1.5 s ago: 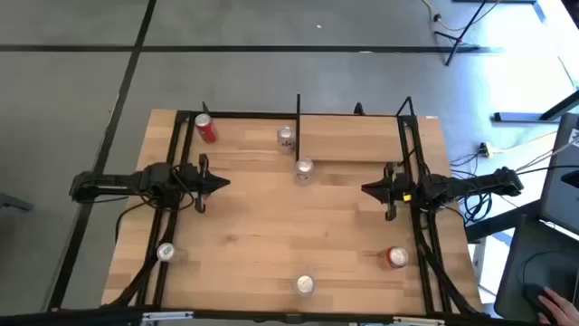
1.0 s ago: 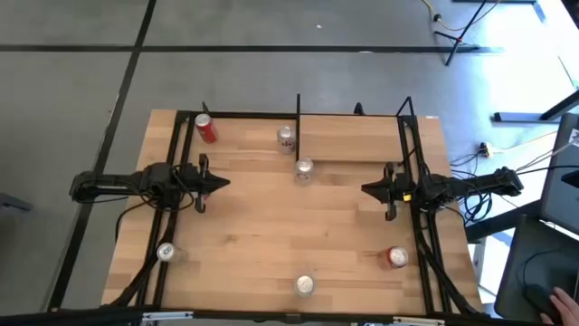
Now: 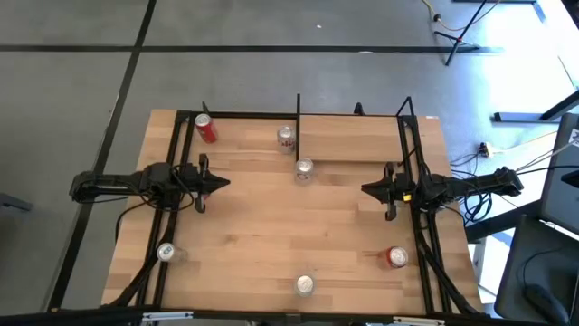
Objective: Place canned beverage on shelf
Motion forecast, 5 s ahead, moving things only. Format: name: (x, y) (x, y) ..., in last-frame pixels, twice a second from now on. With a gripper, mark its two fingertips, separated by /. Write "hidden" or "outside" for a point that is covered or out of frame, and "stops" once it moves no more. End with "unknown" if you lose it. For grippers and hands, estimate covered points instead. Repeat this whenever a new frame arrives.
robot's left gripper: (230, 182)/(230, 182) (215, 164)/(215, 164) (233, 153)/(233, 153) (269, 146)/(269, 147) (291, 138)/(298, 151) (304, 152)/(309, 170) (308, 147)/(313, 164) (306, 155)/(312, 171) (305, 157)/(311, 172) (304, 159)/(310, 174) (304, 161)/(309, 177)
robot's right gripper: (362, 189)/(362, 187) (362, 188)/(362, 187) (376, 163)/(376, 161) (384, 149)/(384, 148) (387, 144)/(388, 142) (375, 147)/(375, 145) stops

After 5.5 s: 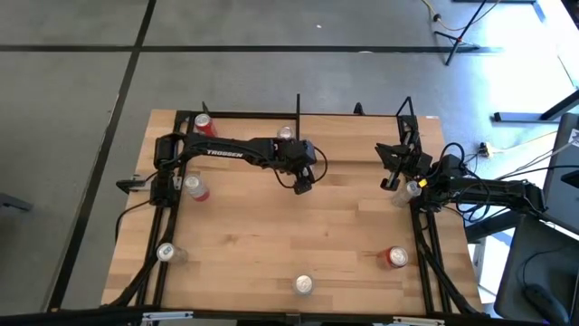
silver soda can: (307, 170) (308, 170) (308, 170) (312, 169) (319, 158) (320, 138) (318, 130) (314, 130) stops
robot's left gripper: (305, 162)/(311, 180) (305, 161)/(311, 180) (306, 165)/(310, 180) (313, 169)/(315, 184) (322, 132)/(325, 148) (320, 115)/(325, 129) (315, 119)/(319, 133) (315, 123)/(319, 136) (311, 118)/(316, 134) (312, 107)/(318, 127) (286, 112)/(292, 132)

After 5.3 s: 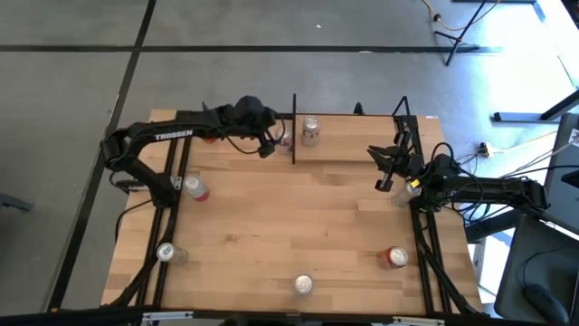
silver soda can: (283, 139) (283, 139) (283, 139) (281, 144) (275, 155) (286, 161) (309, 165) (314, 157) (316, 145) (316, 142) (313, 141)
robot's left gripper: (273, 123)/(280, 142) (280, 123)/(285, 141) (284, 124)/(288, 142) (285, 132)/(288, 148) (273, 145)/(276, 158) (281, 162)/(282, 178) (308, 156)/(310, 173) (316, 134)/(320, 149) (314, 132)/(318, 146) stops

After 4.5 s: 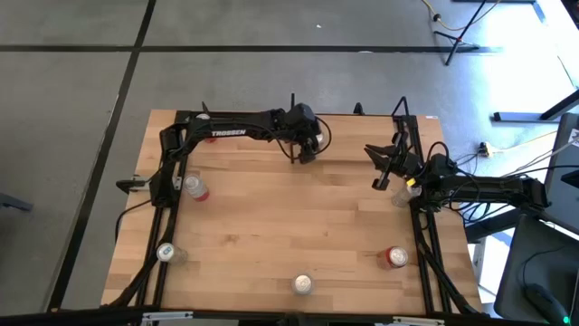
robot's left gripper: (314, 132)/(318, 146) (312, 132)/(316, 146) (310, 129)/(315, 148) (315, 125)/(321, 145) (317, 119)/(323, 138) (312, 119)/(317, 138) (313, 144)/(318, 166) (291, 177)/(294, 200) (283, 218)/(281, 243) (272, 240)/(269, 266) (264, 250)/(260, 276)
robot's right gripper: (365, 147)/(366, 145) (365, 147)/(366, 146) (365, 147)/(366, 146) (365, 147)/(366, 146) (364, 147)/(365, 145) (364, 147)/(364, 146) (360, 152)/(361, 150) (326, 184)/(326, 183) (316, 251)/(315, 249) (308, 296)/(300, 279) (306, 300)/(296, 274)

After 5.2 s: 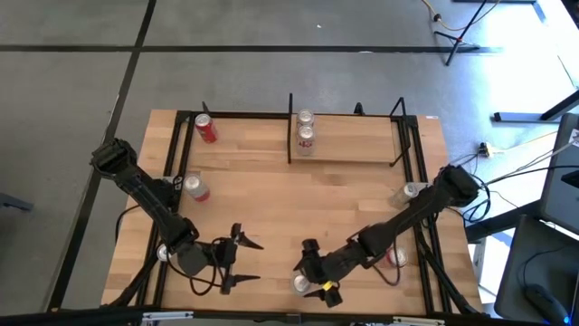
red soda can: (302, 284) (302, 283) (301, 282) (309, 249) (316, 216) (322, 179) (328, 143) (329, 128) stops
robot's left gripper: (264, 250)/(260, 276) (264, 248)/(261, 275) (264, 249)/(261, 275) (269, 236)/(269, 262) (277, 225)/(275, 249) (280, 205)/(280, 228) (285, 195)/(283, 217) (285, 194)/(283, 216) (286, 194)/(284, 216) (275, 182)/(281, 204) (212, 163)/(229, 178)
robot's right gripper: (303, 296)/(295, 272) (302, 296)/(294, 273) (298, 291)/(293, 274) (309, 264)/(305, 246) (313, 215)/(314, 199) (325, 161)/(328, 147) (330, 129)/(332, 117) (325, 130)/(327, 118) (326, 127)/(330, 110) (324, 142)/(326, 121) (308, 157)/(313, 136)

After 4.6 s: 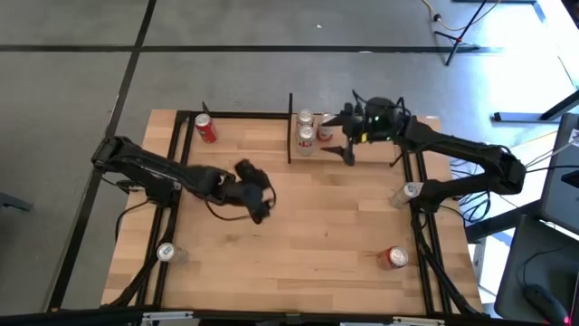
silver can with red band: hidden hidden hidden (196, 187) (197, 188) (198, 189) (209, 195) (228, 206) (249, 218) (274, 235) hidden
robot's left gripper: (265, 176)/(273, 196) (209, 165)/(226, 179) (185, 169)/(204, 180) (187, 176)/(204, 186) (187, 177)/(204, 187) (182, 171)/(201, 182) (185, 179)/(202, 190) (195, 181)/(206, 191) (242, 206)/(243, 218) (275, 222)/(271, 236) (281, 224)/(274, 240)
robot's right gripper: (320, 148)/(321, 127) (305, 159)/(309, 139) (301, 158)/(306, 138) (301, 158)/(306, 138) (301, 158)/(306, 138) (300, 159)/(305, 139) (298, 158)/(304, 138) (295, 166)/(298, 145) (306, 220)/(301, 197) (321, 254)/(310, 233) (318, 253)/(309, 231)

